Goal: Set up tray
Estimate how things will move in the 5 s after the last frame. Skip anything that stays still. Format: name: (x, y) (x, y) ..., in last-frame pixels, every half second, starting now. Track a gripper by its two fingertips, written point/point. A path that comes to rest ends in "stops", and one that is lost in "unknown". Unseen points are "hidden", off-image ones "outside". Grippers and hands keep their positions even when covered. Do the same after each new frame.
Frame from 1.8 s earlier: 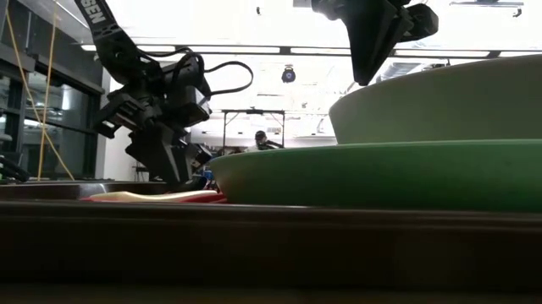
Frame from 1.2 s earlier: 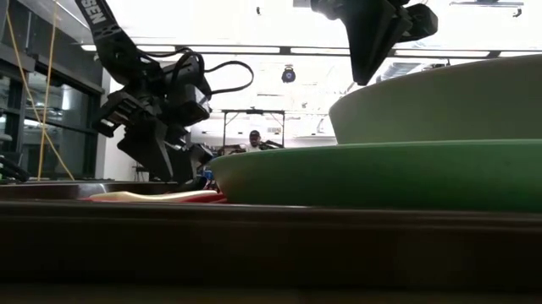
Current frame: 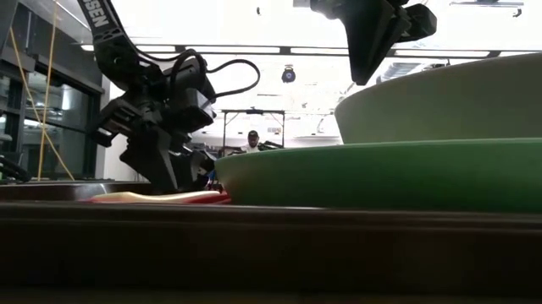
dark metal tray: (271, 241) (271, 241) (271, 241) (271, 232) (271, 230) stops
off-white bowl: (447, 111) (447, 111) (447, 111) (440, 117) (439, 118) stops
red and cream utensil: (157, 198) (157, 198) (157, 198) (163, 196) (167, 195) stops
red-handled spoon: (178, 190) (178, 190) (178, 190) (179, 189) (178, 188) (170, 188) (158, 187) (151, 187) (151, 187) (156, 186) (160, 185)
robot's left gripper: (192, 202)/(170, 194) (183, 200)/(180, 199) (183, 201)/(183, 200) (189, 197)/(188, 197) (182, 195)/(182, 195) (173, 184)/(173, 184) (156, 191)/(156, 191) (138, 196)/(137, 196) (161, 184)/(161, 184) (157, 182)/(157, 182) (162, 181)/(161, 181)
robot's right gripper: (352, 74)/(352, 74) (353, 74)/(353, 74) (353, 75)/(353, 75) (356, 77)/(356, 77) (353, 79)/(353, 79) (350, 70)/(350, 70) (354, 61)/(354, 61) stops

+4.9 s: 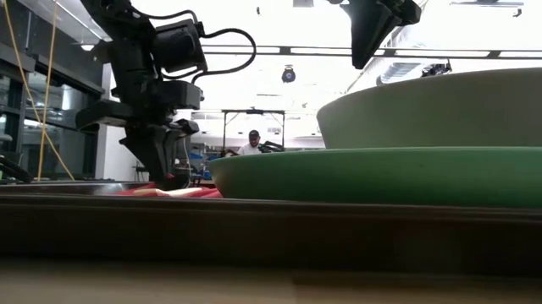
robot's left gripper: (163, 180)/(163, 180) (168, 180)/(155, 182) (178, 175)/(161, 180) (187, 157)/(186, 157) (199, 151)/(199, 151) (194, 170)/(193, 171) (198, 168)/(198, 168) (195, 173)/(195, 173) (187, 185)/(186, 185) (210, 157)/(210, 158) (210, 128)/(210, 129)
robot's right gripper: (353, 62)/(353, 62) (353, 62)/(353, 62) (353, 62)/(353, 62) (353, 62)/(353, 62) (352, 62)/(352, 62) (350, 62)/(350, 62) (348, 61)/(348, 61) (348, 61)/(348, 61) (347, 61)/(347, 61) (349, 62)/(349, 62) (358, 49)/(358, 49)

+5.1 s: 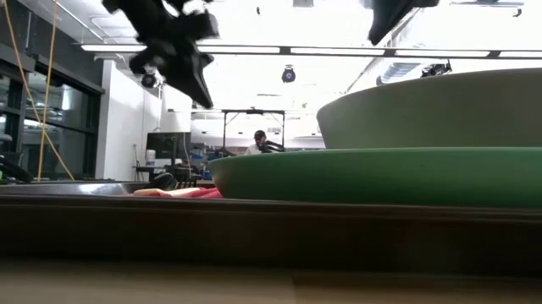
robot's left gripper: (209, 109)/(208, 109) (170, 36)/(168, 34) (153, 35)/(153, 34) (163, 42)/(163, 41) (162, 33)/(162, 33) (146, 16)/(146, 15) (145, 23)/(145, 21) (146, 32)/(146, 32) (143, 87)/(142, 87) (141, 97)/(139, 97) (141, 97)/(139, 98)
robot's right gripper: (367, 40)/(367, 40) (390, 12)/(390, 12) (402, 21)/(402, 21) (398, 14)/(398, 14) (429, 6)/(429, 6) outside (431, 29)/(431, 29) (425, 48)/(425, 48) (423, 71)/(423, 71) (429, 84)/(429, 84) (429, 84)/(429, 84)

